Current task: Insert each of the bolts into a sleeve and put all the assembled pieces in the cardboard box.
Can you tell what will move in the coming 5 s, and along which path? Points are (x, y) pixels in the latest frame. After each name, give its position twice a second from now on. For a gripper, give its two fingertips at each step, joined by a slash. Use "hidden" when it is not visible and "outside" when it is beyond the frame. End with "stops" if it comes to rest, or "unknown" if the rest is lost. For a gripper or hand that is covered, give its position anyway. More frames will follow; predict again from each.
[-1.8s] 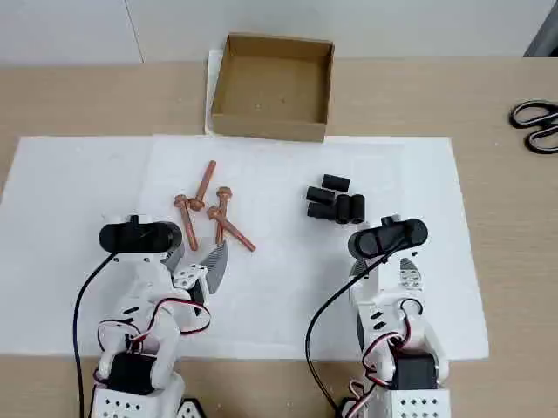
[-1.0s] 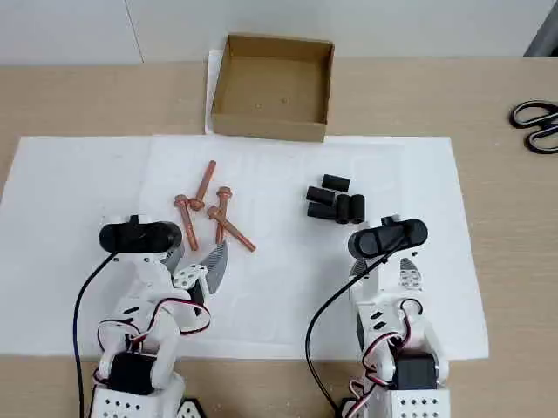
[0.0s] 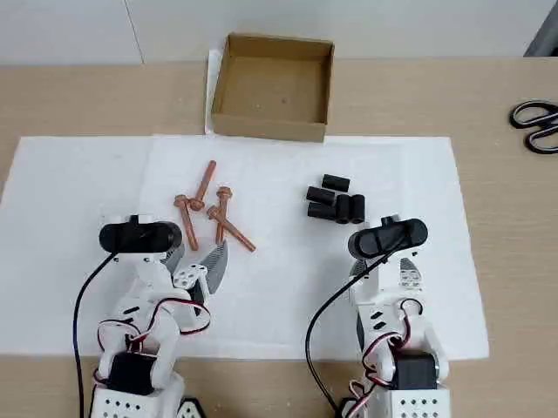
left gripper: (181, 239)/(226, 240) (181, 239)/(226, 240) (181, 239)/(226, 240) (181, 239)/(226, 240) (181, 239)/(226, 240) (159, 233)/(203, 229) (122, 225)/(168, 215) (106, 212)/(159, 203) (93, 185)/(148, 176) (115, 195)/(162, 188) (115, 195)/(162, 188)
right gripper: (360, 245)/(398, 242) (360, 245)/(398, 242) (360, 245)/(398, 242) (360, 245)/(398, 242) (360, 245)/(398, 242) (360, 245)/(398, 242) (363, 243)/(402, 241) (382, 231)/(428, 228) (406, 203)/(460, 198) (387, 172)/(438, 174) (361, 192)/(400, 196)

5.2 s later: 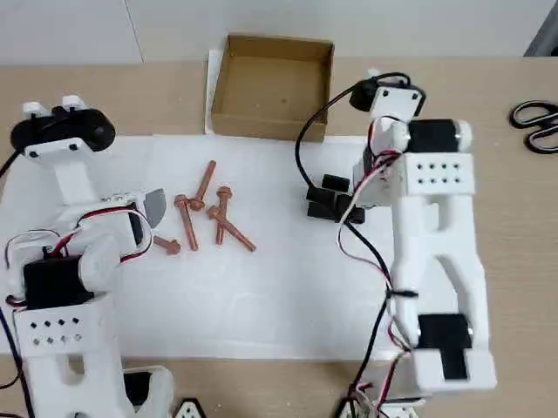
black sleeve: (357, 209) (357, 209) (357, 209) (360, 209) (360, 209) (362, 209) (366, 206) (364, 208) (350, 244) (342, 261) (339, 263)
right gripper: (357, 196)/(392, 201) (351, 205)/(384, 208) (344, 210)/(374, 212) (349, 213)/(378, 214) (349, 215)/(377, 215) (351, 215)/(373, 214) (357, 213)/(375, 209) (357, 215)/(374, 210) (343, 249)/(360, 244) (334, 266)/(352, 259) (331, 268)/(349, 260)

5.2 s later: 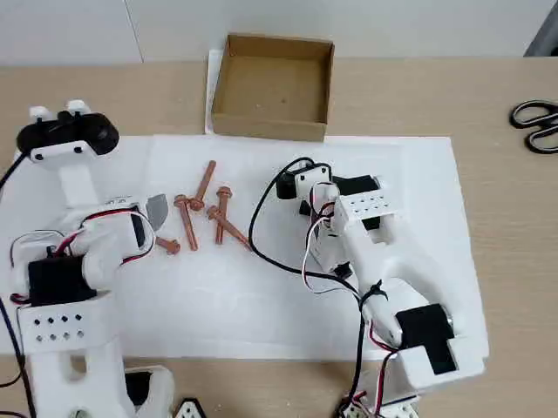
copper bolt: (186, 221) (186, 221) (186, 221) (186, 221) (186, 221) (186, 221) (188, 210) (192, 183) (197, 155) (189, 138) (238, 137)
copper bolt: (154, 239) (154, 239) (154, 239) (154, 239) (154, 239) (154, 239) (154, 239) hidden hidden (139, 253) (139, 253)
black sleeve: (338, 264) (343, 256) (348, 249) (350, 245) (350, 245) (350, 245) (353, 242) (358, 236) (363, 229) (378, 236) (350, 227)
left gripper: (119, 199)/(165, 193) (126, 206)/(171, 203) (133, 214)/(177, 212) (142, 218)/(183, 218) (154, 217)/(189, 216) (167, 214)/(193, 211) (179, 201)/(195, 200) (183, 175)/(199, 175) (187, 150)/(204, 150) (178, 135)/(201, 134) (227, 133)/(252, 133)
right gripper: (330, 268)/(348, 260) (334, 262)/(353, 253) (339, 255)/(357, 246) (342, 251)/(360, 242) (342, 251)/(360, 242) (342, 251)/(360, 242) (343, 247)/(362, 238) (346, 239)/(366, 229) (349, 231)/(370, 220) (364, 232)/(389, 220) (336, 225)/(362, 217)

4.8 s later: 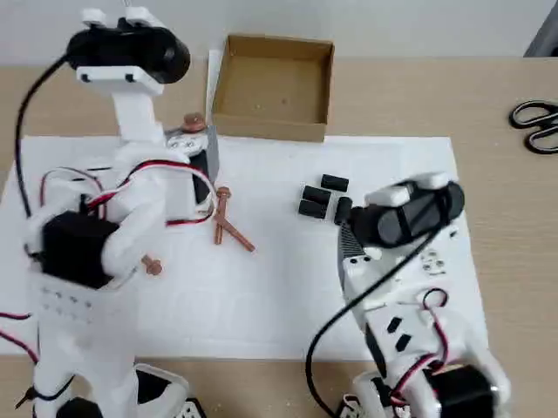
copper bolt: (195, 132) (302, 144) (297, 148) (316, 172) (320, 181) (323, 195) (323, 219) (324, 231) hidden hidden hidden
black sleeve: (360, 220) (336, 238) (336, 238) (330, 240) (330, 243) (329, 244) (328, 244) (328, 244) hidden hidden hidden
left gripper: (183, 130)/(209, 127) (292, 138)/(316, 142) (285, 139)/(312, 145) (306, 163)/(330, 168) (311, 172)/(334, 178) (315, 192)/(336, 197) (315, 216)/(334, 223) (311, 218)/(333, 253) (259, 213)/(296, 240) (197, 207)/(252, 216) (172, 205)/(234, 206)
right gripper: (346, 219)/(372, 209) (322, 235)/(347, 228) (321, 235)/(346, 228) (316, 241)/(342, 234) (316, 244)/(341, 236) (316, 245)/(340, 237) (316, 245)/(339, 237) (316, 245)/(340, 237) (316, 177)/(338, 170) (316, 93)/(336, 87) (296, 55)/(314, 50)

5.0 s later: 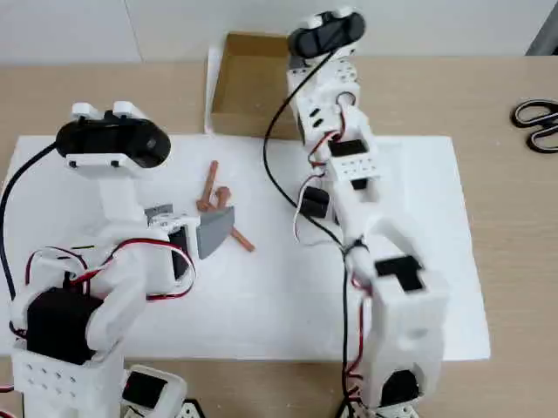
left gripper: (172, 205)/(234, 206) (161, 208)/(222, 206) (160, 208)/(221, 206) (160, 211)/(221, 208) (160, 214)/(221, 211) stops
right gripper: (294, 55)/(312, 50) (269, 84)/(290, 79) (267, 64)/(299, 56) (299, 109)/(336, 105) (334, 167)/(376, 166) (328, 197)/(363, 204) (330, 213)/(361, 218) stops

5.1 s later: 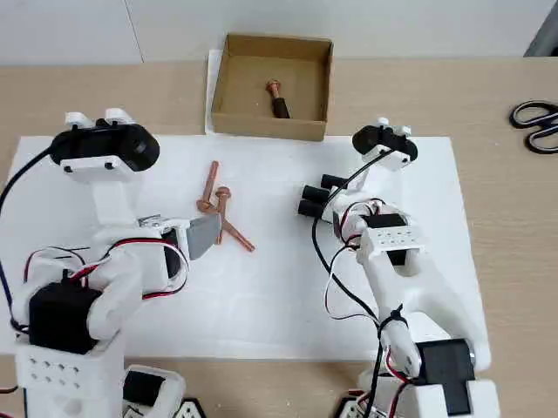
black sleeve: hidden hidden hidden hidden (343, 213) (343, 213) (343, 213) (342, 213) (341, 213) (351, 213) (360, 217)
right gripper: (333, 215)/(360, 221) (325, 215)/(352, 221) (323, 214)/(351, 220) (329, 216)/(357, 222) (339, 211)/(371, 218) (343, 199)/(376, 206) (341, 187)/(373, 193) (334, 199)/(363, 204) (327, 212)/(353, 214) (341, 217)/(360, 215) (350, 225)/(369, 219)

